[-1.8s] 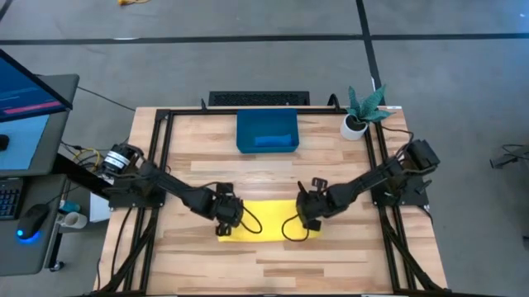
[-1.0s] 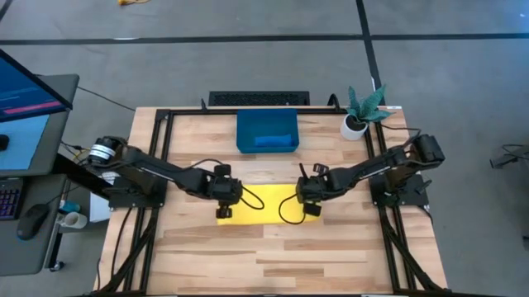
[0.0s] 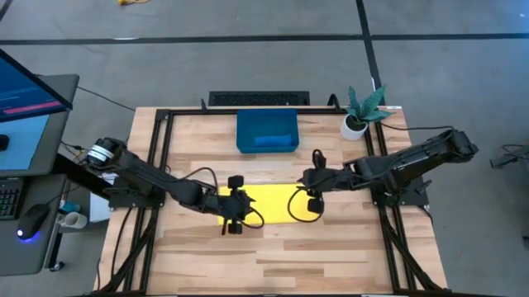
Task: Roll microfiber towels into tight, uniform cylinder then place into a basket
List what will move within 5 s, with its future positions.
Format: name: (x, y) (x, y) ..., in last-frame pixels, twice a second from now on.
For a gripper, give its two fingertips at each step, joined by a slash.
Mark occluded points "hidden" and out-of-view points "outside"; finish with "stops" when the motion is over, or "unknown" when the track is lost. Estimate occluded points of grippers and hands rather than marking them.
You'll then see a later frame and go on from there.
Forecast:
yellow microfiber towel: (269, 204) (269, 204) (269, 204) (262, 202) (246, 198) stops
robot's left gripper: (256, 201)/(256, 209) (256, 204)/(256, 212) (251, 209)/(251, 216) (240, 208)/(241, 215) (227, 204)/(228, 210) (225, 205)/(226, 211) (244, 202)/(244, 208) (261, 208)/(260, 214) (267, 213)/(265, 223) (278, 211)/(277, 222) (282, 210)/(280, 220)
robot's right gripper: (296, 188)/(297, 181) (295, 188)/(296, 182) (294, 188)/(295, 182) (293, 180)/(294, 173) (293, 178)/(294, 171) (293, 178)/(294, 172) (295, 188)/(295, 182) stops

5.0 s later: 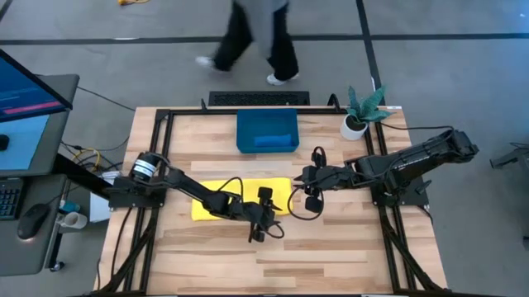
yellow microfiber towel: (242, 199) (242, 199) (242, 199) (238, 196) (226, 199) stops
robot's left gripper: (282, 210)/(280, 220) (282, 202)/(281, 212) (280, 210)/(280, 211) (275, 210)/(275, 210) (257, 225)/(257, 225) (259, 220)/(257, 225) (270, 221)/(268, 231) (271, 219)/(269, 228) (268, 214)/(267, 219) (269, 220)/(269, 220) (262, 222)/(262, 222)
robot's right gripper: (293, 186)/(294, 179) (293, 186)/(294, 179) (295, 187)/(295, 181) (299, 191)/(299, 185) (299, 194)/(299, 188) (299, 194)/(299, 188) (298, 194)/(299, 188) (298, 194)/(298, 187) (298, 194)/(298, 187) (297, 194)/(298, 188) (295, 214)/(293, 208)

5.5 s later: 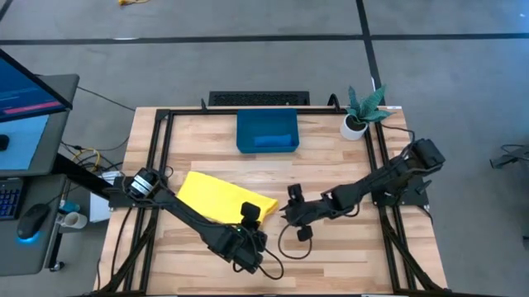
yellow microfiber towel: (226, 203) (226, 203) (226, 203) (226, 203) (226, 203) (229, 203) (230, 205) (240, 208) (252, 208) (264, 218) (270, 232)
robot's left gripper: (259, 222)/(259, 222) (259, 223)/(259, 223) (261, 221)/(261, 221) (259, 221)/(259, 221) (259, 221)/(259, 221) (260, 220)/(260, 220) (259, 217)/(259, 217) (250, 204)/(250, 204) (250, 197)/(250, 197) (248, 197)/(248, 197) (250, 223)/(250, 223)
robot's right gripper: (281, 217)/(279, 210) (271, 217)/(269, 203) (266, 222)/(263, 208) (272, 217)/(270, 207) (273, 212)/(273, 208) (274, 209)/(274, 209) (275, 211)/(275, 210) (275, 206)/(275, 205) (273, 201)/(273, 201) (279, 215)/(279, 215) (287, 225)/(287, 225)

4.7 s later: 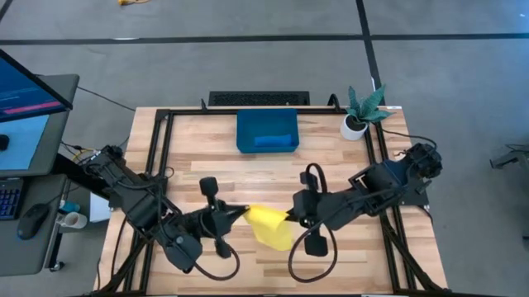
yellow microfiber towel: (269, 225) (270, 237) (273, 255) (272, 242) (265, 210) (260, 203) (262, 229) (265, 252) (264, 246) (261, 220) (257, 195)
robot's left gripper: (249, 205)/(249, 205) (251, 230)/(251, 230) (253, 248)/(253, 248) (247, 226)/(247, 226) (242, 179)/(242, 179) (243, 181)/(243, 181) (241, 212)/(241, 212) (243, 244)/(243, 244) (242, 204)/(242, 204) (247, 173)/(247, 173) (247, 163)/(247, 163)
robot's right gripper: (283, 219)/(283, 219) (288, 232)/(288, 232) (294, 247)/(294, 247) (287, 226)/(287, 226) (274, 181)/(274, 181) (276, 189)/(276, 189) (280, 220)/(280, 220) (291, 258)/(291, 258) (280, 218)/(280, 217) (282, 187)/(282, 187) (280, 180)/(281, 179)

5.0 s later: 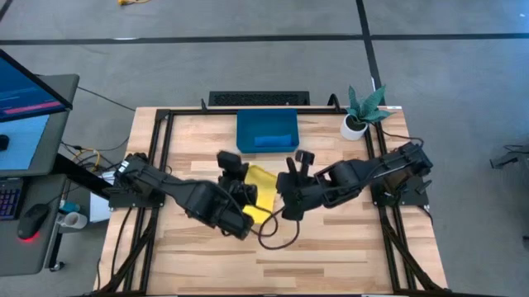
yellow microfiber towel: (257, 195) (258, 149) (264, 178) (271, 220) (268, 216) (264, 200) (264, 218) (264, 223) (264, 225) (263, 222) (262, 219)
robot's left gripper: (247, 163)/(247, 163) (240, 117)/(240, 117) (247, 154)/(247, 154) (247, 204)/(247, 204) (247, 175)/(247, 175) (242, 201)/(242, 201) (249, 224)/(249, 224) (242, 231)/(242, 232) (231, 222)/(231, 222) (225, 217)/(225, 217) (224, 218)/(224, 218)
robot's right gripper: (280, 180)/(281, 179) (274, 135)/(274, 135) (279, 170)/(279, 170) (290, 219)/(290, 219) (282, 201)/(282, 201) (286, 209)/(286, 208) (294, 223)/(294, 222) (294, 229)/(294, 229) (280, 223)/(280, 222) (267, 209)/(267, 209) (258, 200)/(258, 199)

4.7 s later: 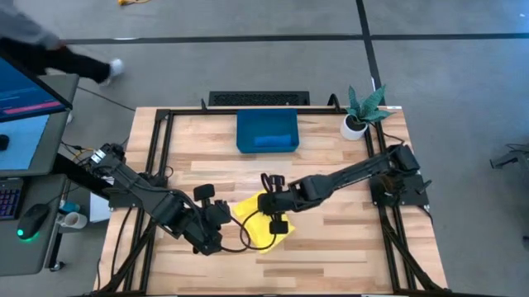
yellow microfiber towel: (263, 220) (261, 218) (259, 215) (259, 214) (260, 214) (260, 214) stops
robot's left gripper: (224, 217)/(224, 217) (224, 218)/(224, 218) (224, 218)/(224, 218) (225, 218)/(225, 218) (225, 218)/(225, 218) (237, 221)/(237, 221) (255, 213)/(255, 213) (257, 203)/(257, 203) (256, 200)/(256, 200) (256, 197)/(256, 197) (261, 214)/(261, 214)
robot's right gripper: (264, 207)/(264, 206) (257, 197)/(257, 197) (257, 194)/(257, 194) (255, 194)/(255, 190) (259, 191)/(260, 179) (280, 192)/(280, 183) (284, 215)/(282, 208) (268, 218)/(268, 215) (273, 214)/(273, 213) (274, 210)/(274, 210) (277, 217)/(277, 216)

